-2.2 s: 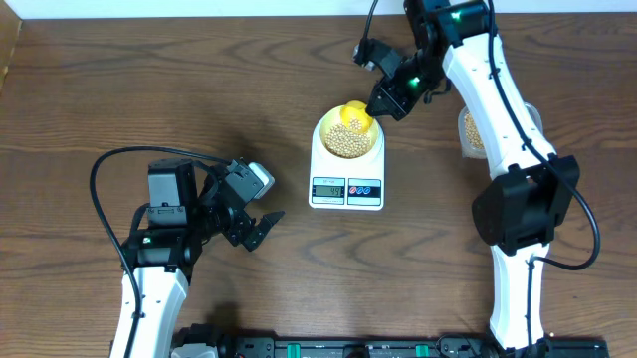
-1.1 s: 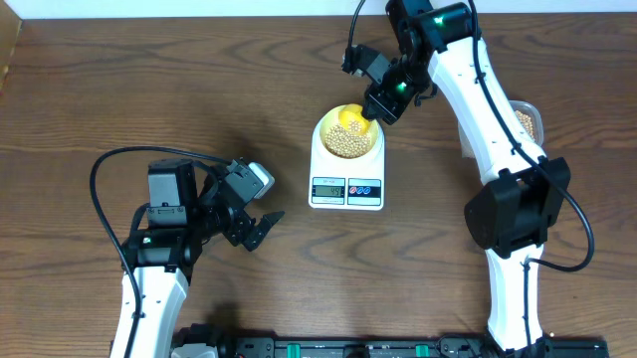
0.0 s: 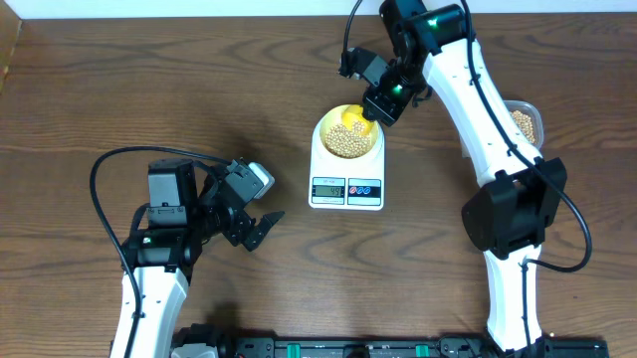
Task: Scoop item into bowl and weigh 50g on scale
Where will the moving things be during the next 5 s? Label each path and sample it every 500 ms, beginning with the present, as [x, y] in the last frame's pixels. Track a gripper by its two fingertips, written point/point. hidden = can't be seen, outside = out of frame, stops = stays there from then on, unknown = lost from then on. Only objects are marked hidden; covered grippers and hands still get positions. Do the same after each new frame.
yellow measuring scoop: [362, 115] [361, 114] [365, 110] [382, 97] [387, 94] [369, 109] [362, 115] stops
robot's right gripper: [367, 117]/[367, 117] [367, 116]/[367, 116] [363, 113]/[363, 113] [390, 94]/[390, 94] [396, 91]/[396, 91] [368, 113]/[368, 113] [369, 115]/[369, 115] [368, 114]/[368, 114] stops

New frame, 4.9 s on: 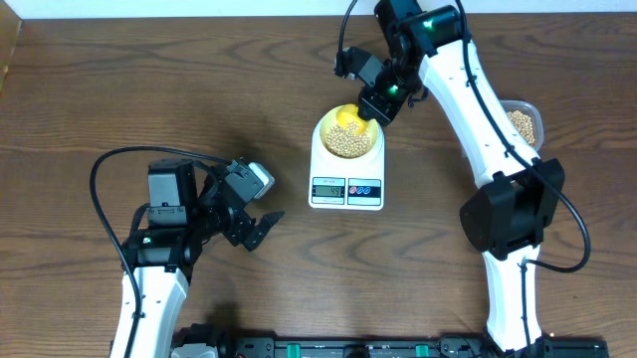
yellow measuring scoop: [358, 115] [359, 113] [360, 112] [356, 113] [355, 108] [355, 108] [361, 105] [390, 91] [441, 75] [523, 72] [549, 92]
robot's right gripper: [362, 116]/[362, 116] [366, 112]/[366, 112] [365, 111]/[365, 111] [358, 115]/[358, 115] [357, 111]/[357, 111] [364, 104]/[364, 104] [365, 103]/[365, 103] [407, 85]/[407, 85] [434, 72]/[434, 72] [556, 78]/[556, 78] [540, 92]/[540, 92]

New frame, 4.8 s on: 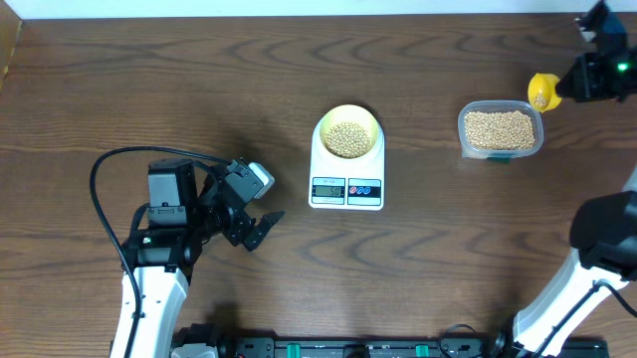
yellow measuring scoop: [552, 92] [544, 93] [540, 94] [535, 101] [514, 119] [518, 139] [512, 140] stops
robot's right gripper: [557, 90]/[557, 90] [540, 93]/[540, 93] [534, 91]/[534, 91] [534, 95]/[534, 95] [501, 106]/[526, 129] [508, 139]/[548, 169] [561, 128]/[610, 158] [559, 125]/[608, 156] [550, 115]/[591, 151] [579, 98]/[631, 130] [587, 100]/outside

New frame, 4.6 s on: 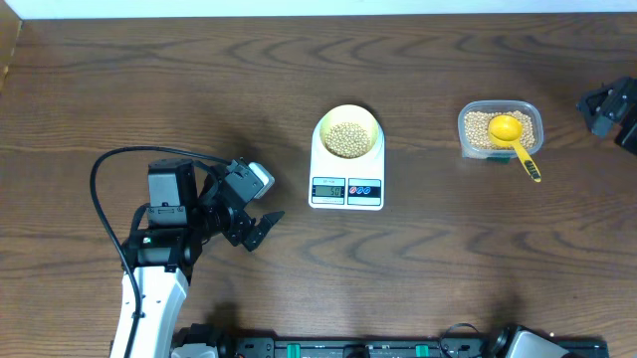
robot's right gripper: [584, 98]/outside [595, 82]/outside [572, 92]/outside [525, 127]/[599, 108] [480, 159]/[546, 139] [460, 196]/[518, 180] [470, 203]/[528, 194] stops

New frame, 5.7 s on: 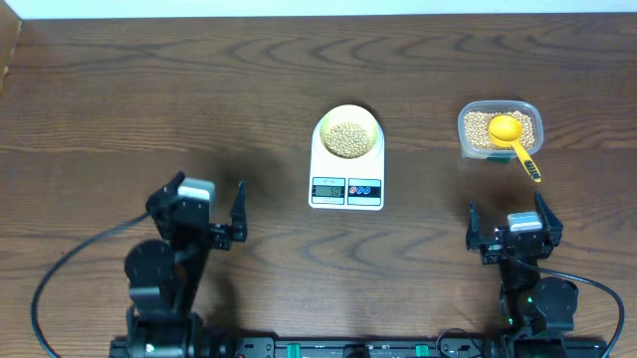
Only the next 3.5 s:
robot's left gripper: [186, 173]/[242, 184] [188, 198]/[241, 204] stops

